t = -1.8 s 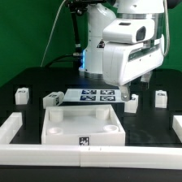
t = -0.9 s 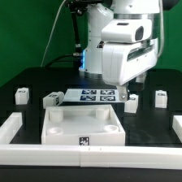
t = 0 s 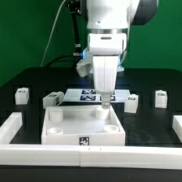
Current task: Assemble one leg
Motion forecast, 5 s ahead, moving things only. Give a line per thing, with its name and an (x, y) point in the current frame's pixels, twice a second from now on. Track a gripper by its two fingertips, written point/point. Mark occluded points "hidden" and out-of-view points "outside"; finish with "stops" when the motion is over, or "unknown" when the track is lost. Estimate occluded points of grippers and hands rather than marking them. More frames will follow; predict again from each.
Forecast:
white square tabletop: (82, 125) (82, 125) (82, 125) (82, 126) (84, 126) (94, 127) (124, 131) (130, 132) (135, 132) (140, 133) (140, 133)
gripper: (106, 106)/(107, 98) (93, 111)/(88, 103) (86, 118)/(85, 109) (86, 116)/(86, 112) (85, 114)/(85, 114) (100, 115)/(100, 114) (130, 119)/(130, 118) (140, 121)/(140, 120) (141, 122)/(140, 120) (143, 127)/(139, 116) (140, 112)/(138, 104)

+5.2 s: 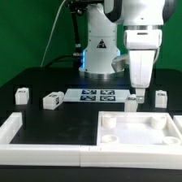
white table leg with tags: (161, 99) (161, 99) (161, 99) (161, 99) (161, 99) (161, 99) (161, 99) (160, 99) (159, 99) (158, 93) (156, 77)
gripper: (140, 102)/(140, 95) (136, 103)/(143, 97) (134, 99)/(157, 95) (145, 96)/(170, 94) (145, 94)/(170, 93) (146, 91)/(170, 90) (147, 93)/(170, 93) (146, 98)/(169, 98) (152, 98)/(162, 98) (151, 98)/(161, 97) (149, 75)/(160, 74)

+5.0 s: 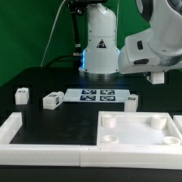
white table leg with tags: (156, 77) (154, 81) (150, 79) (150, 80) (154, 84) (158, 89) (163, 94) (167, 101) (169, 108) (169, 113) (172, 116)
gripper: (149, 75)/(160, 74) (148, 81)/(159, 80) (142, 80)/(154, 79) (141, 80)/(153, 79) (151, 83)/(164, 82) (152, 86)/(165, 85) (155, 92)/(169, 91) (160, 101)/(175, 99) (160, 106)/(174, 105) (159, 111)/(174, 110) (162, 114)/(177, 113)

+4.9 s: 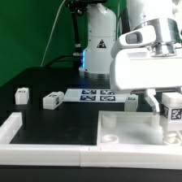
white square tabletop: (140, 133) (138, 133) (138, 133) (138, 133) (138, 133) (138, 133) (138, 133) (138, 133) (140, 133) (145, 133) (144, 133)
white table leg with tags: (172, 115) (172, 122) (172, 122) (172, 122) (172, 122) (172, 122) (172, 122) (172, 122) (173, 122) (174, 122) (176, 123)
gripper: (162, 114)/(177, 113) (162, 121)/(176, 120) (161, 122)/(178, 120) (154, 123)/outside (154, 112)/outside (160, 113)/outside (159, 114)/outside (165, 115)/outside (167, 115)/outside (165, 115)/(180, 116) (165, 114)/outside

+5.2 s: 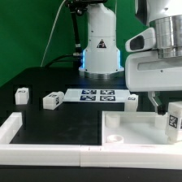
gripper: (167, 114)/outside (164, 117)/outside (171, 117)/outside (176, 117)/outside (167, 117)/outside (168, 115)/(179, 117) (165, 114)/outside (161, 113)/outside (162, 114)/outside (168, 114)/outside (169, 114)/outside

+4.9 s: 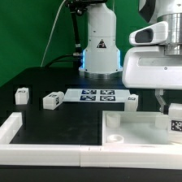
gripper: (170, 114)/outside (168, 113)/(180, 116) (166, 112)/(180, 116) (153, 111)/outside (163, 113)/outside (167, 114)/outside (172, 113)/outside (170, 112)/outside (173, 112)/(180, 115) (165, 109)/outside (160, 111)/outside

